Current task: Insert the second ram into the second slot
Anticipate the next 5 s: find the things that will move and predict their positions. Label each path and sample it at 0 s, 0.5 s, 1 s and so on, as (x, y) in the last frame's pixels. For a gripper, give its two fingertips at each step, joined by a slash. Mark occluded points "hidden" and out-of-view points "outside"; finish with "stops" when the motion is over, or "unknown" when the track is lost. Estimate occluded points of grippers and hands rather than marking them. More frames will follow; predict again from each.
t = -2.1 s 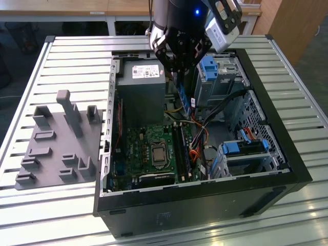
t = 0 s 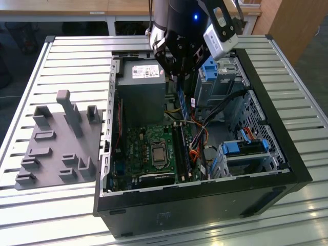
blue RAM stick: (182, 100) (182, 101) (182, 102) (182, 103) (181, 104) (181, 107) (181, 109) (181, 111) stops
black robot gripper: (178, 90)/(181, 89) (178, 91)/(181, 90) (178, 91)/(181, 91) (178, 92)/(181, 92) (178, 93)/(181, 93) (178, 96)/(181, 95) (178, 98)/(181, 98) (178, 100)/(181, 100) stops

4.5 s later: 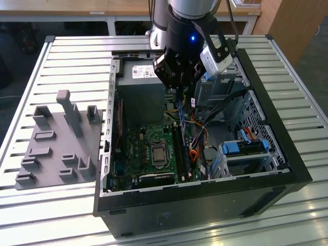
blue RAM stick: (181, 112) (181, 113) (181, 113) (181, 114) (181, 114) (180, 115) (180, 116) (180, 117) stops
black robot gripper: (178, 101)/(181, 100) (178, 101)/(181, 101) (178, 102)/(181, 101) (178, 102)/(181, 102) (177, 103)/(181, 103) (177, 104)/(181, 104) (177, 105)/(181, 105) (177, 106)/(181, 105) stops

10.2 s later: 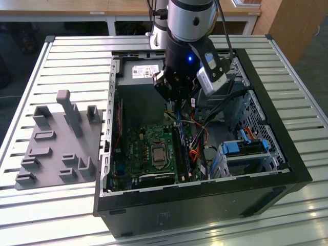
blue RAM stick: (180, 125) (180, 125) (180, 125) (180, 126) (180, 127) (180, 128) (180, 129) stops
black robot gripper: (176, 113)/(180, 113) (176, 114)/(180, 113) (176, 114)/(180, 113) (176, 114)/(180, 114) (176, 116)/(180, 115) (176, 117)/(180, 116) (176, 117)/(180, 117) stops

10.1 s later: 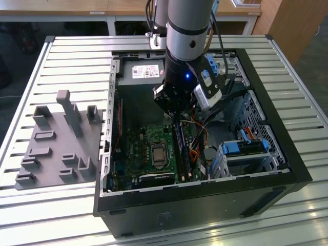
blue RAM stick: (179, 135) (179, 136) (179, 136) (179, 136) (179, 137) (179, 138) (179, 140) (179, 140) (179, 140) stops
black robot gripper: (175, 124)/(179, 124) (175, 124)/(179, 124) (175, 125)/(179, 124) (175, 125)/(178, 125) (175, 126)/(178, 125) (175, 127)/(178, 126) (176, 129)/(179, 128) (176, 129)/(179, 128) (176, 129)/(179, 129) stops

